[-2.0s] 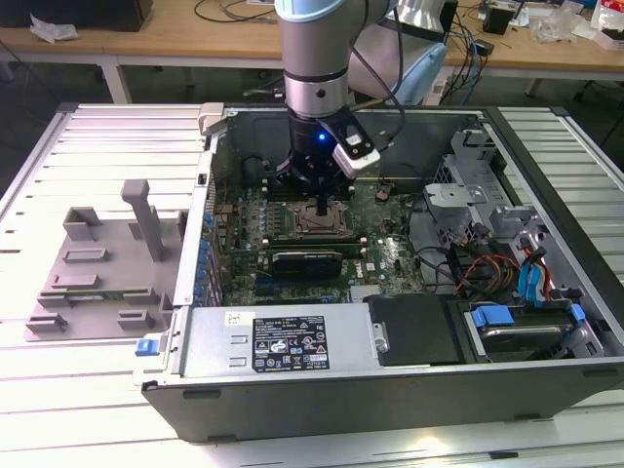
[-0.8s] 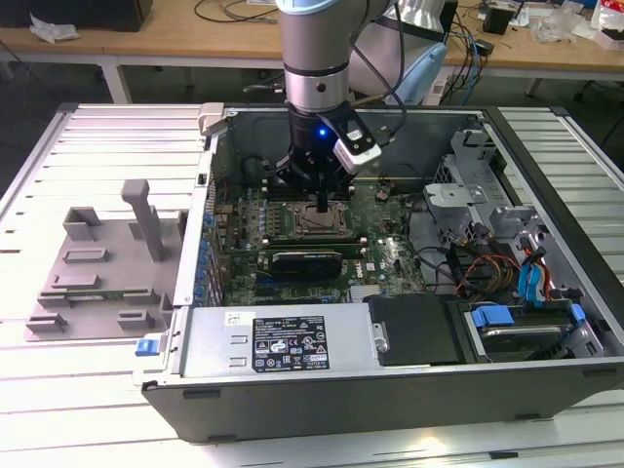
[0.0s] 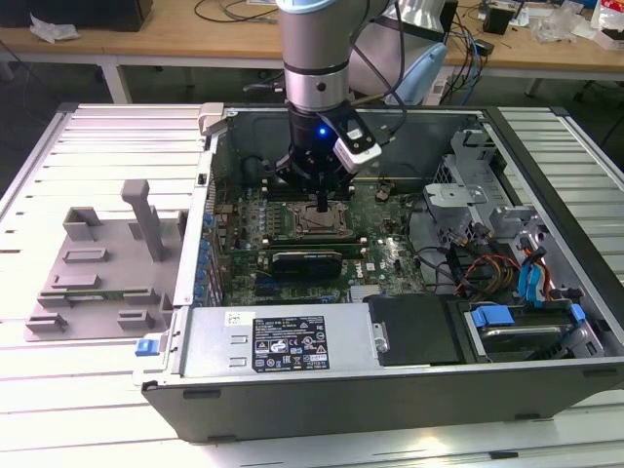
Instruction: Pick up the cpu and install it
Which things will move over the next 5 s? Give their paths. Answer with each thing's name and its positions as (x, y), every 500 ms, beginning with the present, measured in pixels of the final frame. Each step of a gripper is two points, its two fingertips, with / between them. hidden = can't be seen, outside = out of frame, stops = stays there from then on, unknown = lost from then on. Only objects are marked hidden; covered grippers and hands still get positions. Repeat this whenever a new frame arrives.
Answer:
gripper: (322, 210)/(322, 210) (323, 209)/(322, 209) (323, 205)/(323, 205) (323, 205)/(323, 205) (323, 207)/(323, 207) (323, 208)/(323, 208) (324, 210)/(323, 210) (324, 213)/(324, 213) (325, 217)/(324, 217) (325, 220)/(325, 220) (325, 223)/(325, 223)

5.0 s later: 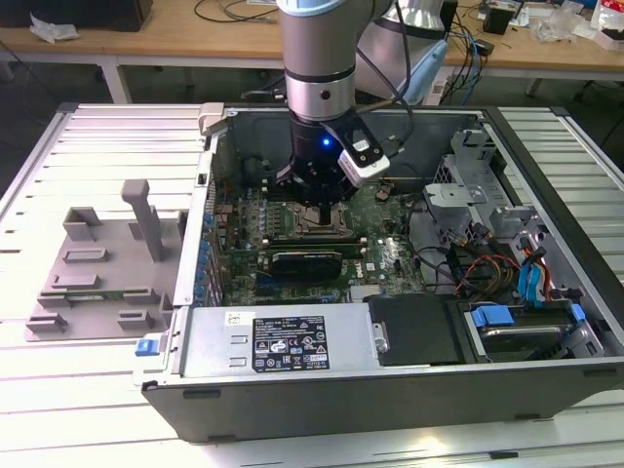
gripper: (325, 223)/(325, 223) (326, 225)/(326, 226) (323, 226)/(323, 226) (318, 227)/(318, 227) (316, 228)/(316, 228) (312, 230)/(312, 230) (309, 231)/(309, 231) (308, 232)/(307, 232) stops

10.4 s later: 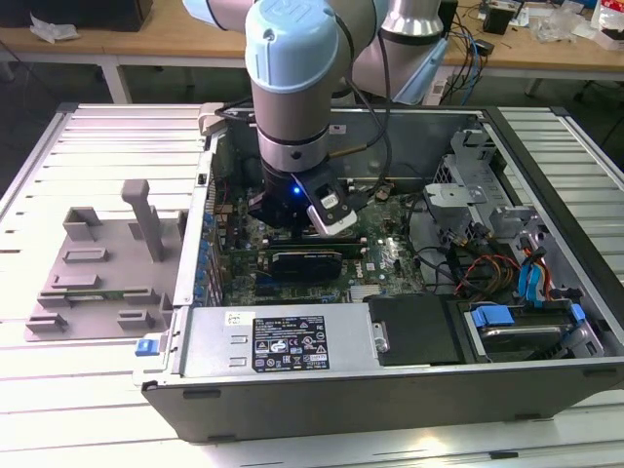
gripper: (298, 237)/(298, 237) (298, 236)/(297, 236) (298, 233)/(297, 233) (296, 231)/(295, 231) (292, 232)/(292, 232) (292, 233)/(292, 233) (292, 224)/(292, 224) (293, 219)/(293, 219) (308, 223)/(307, 223) (312, 216)/(311, 216) (326, 212)/(325, 212)

